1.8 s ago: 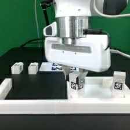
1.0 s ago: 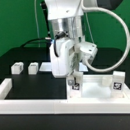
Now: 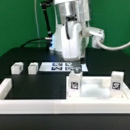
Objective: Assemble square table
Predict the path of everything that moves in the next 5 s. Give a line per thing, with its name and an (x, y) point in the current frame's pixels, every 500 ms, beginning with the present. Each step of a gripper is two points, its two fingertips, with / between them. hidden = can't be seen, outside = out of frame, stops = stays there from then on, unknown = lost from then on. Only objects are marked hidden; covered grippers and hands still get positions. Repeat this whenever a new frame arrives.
gripper: (82, 65)/(79, 72) (81, 66)/(78, 74) (80, 62)/(91, 67) (73, 64)/(91, 66) (73, 64)/(91, 66) (73, 64)/(91, 66) (63, 69)/(85, 69) (57, 75)/(79, 75) (56, 86)/(77, 86) (60, 88)/(72, 88) (65, 88)/(67, 88)

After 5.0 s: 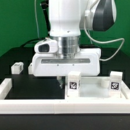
white square tabletop: (95, 91) (93, 90) (84, 86) (78, 85) (72, 83) (75, 82) (71, 83) (65, 84) (65, 84) (70, 87) (78, 88)
white table leg with tags: (74, 85) (74, 84) (75, 81) (80, 78) (85, 75) (94, 73) (93, 72) (90, 71) (90, 70) (92, 70) (95, 70)
white table leg with tags: (115, 85) (114, 84) (108, 77) (100, 72) (92, 67) (89, 66) (74, 65) (64, 65) (61, 66) (58, 68) (61, 70)
gripper: (65, 88)/(67, 88) (65, 88)/(67, 88) (57, 87)/(59, 87) (54, 87)/(55, 87) (55, 88)/(56, 87) (72, 89)/(72, 88) (78, 90)/(77, 89) (85, 90)/(83, 90) (87, 90)/(86, 89) (98, 90)/(96, 90) (108, 91)/(106, 90)

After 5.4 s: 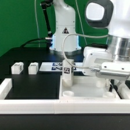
gripper: (114, 92)/(112, 91) (115, 93)/(104, 91) (115, 94)/(94, 91) (114, 94)/(93, 91) (98, 68)/(75, 62) (79, 71)/(58, 63) (64, 65)/(49, 57) (48, 61)/(42, 53) (34, 63)/(37, 56) (23, 69)/(36, 63) (15, 67)/(33, 66)

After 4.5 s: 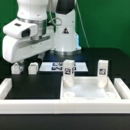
white table leg with tags: (33, 68) (33, 68) (33, 68) (33, 68) (33, 68) (33, 68) (33, 68) (33, 68) (36, 68) (37, 67) (38, 60)
gripper: (23, 69)/(36, 63) (15, 67)/(33, 66) (18, 69)/(36, 68) (22, 70)/(40, 68) (24, 68)/(41, 66) (26, 68)/(43, 66) (24, 68)/(40, 66) (25, 69)/(41, 67) (31, 69)/(40, 68) (33, 69)/(39, 68) (33, 60)/(40, 58)

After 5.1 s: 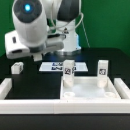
white square tabletop: (89, 91) (89, 91) (89, 91) (89, 91) (89, 91) (89, 91) (89, 91) (89, 90) (89, 90) (94, 91) (94, 91)
white table leg with tags: (103, 72) (103, 72) (103, 72) (103, 72) (103, 72) (103, 72) (103, 72) (102, 72) (101, 72) (106, 72) (106, 72)
white table leg with tags: (69, 72) (69, 72) (69, 72) (69, 72) (69, 72) (69, 72) (69, 72) (68, 72) (68, 73) (72, 72) (73, 72)
white table leg with tags: (38, 56) (39, 48) (60, 31) (73, 38) (86, 46) (99, 53) (94, 62) (107, 75) (113, 82) (116, 83) (116, 83)
gripper: (33, 56)/(40, 54) (34, 52)/(41, 51) (53, 33)/(63, 32) (59, 32)/(70, 32) (77, 46)/(88, 46) (93, 52)/(104, 52) (90, 64)/(100, 63) (106, 79)/(116, 77) (107, 83)/(117, 81) (111, 85)/(121, 83) (104, 85)/(127, 83)

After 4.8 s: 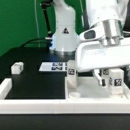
white square tabletop: (94, 91) (94, 91) (94, 91) (94, 91) (94, 91) (94, 91) (94, 91) (97, 91) stops
white table leg with tags: (116, 83) (116, 83) (116, 83) (116, 83) (116, 83) (116, 83) (115, 83) (119, 83) stops
gripper: (107, 85)/(124, 83) (104, 85)/(127, 82) (109, 74)/outside (99, 80)/(124, 77) (107, 78)/outside (103, 81)/(127, 78) (110, 80)/(121, 80) (113, 79)/(122, 82) (113, 79)/(118, 82) (111, 78)/outside (107, 81)/outside

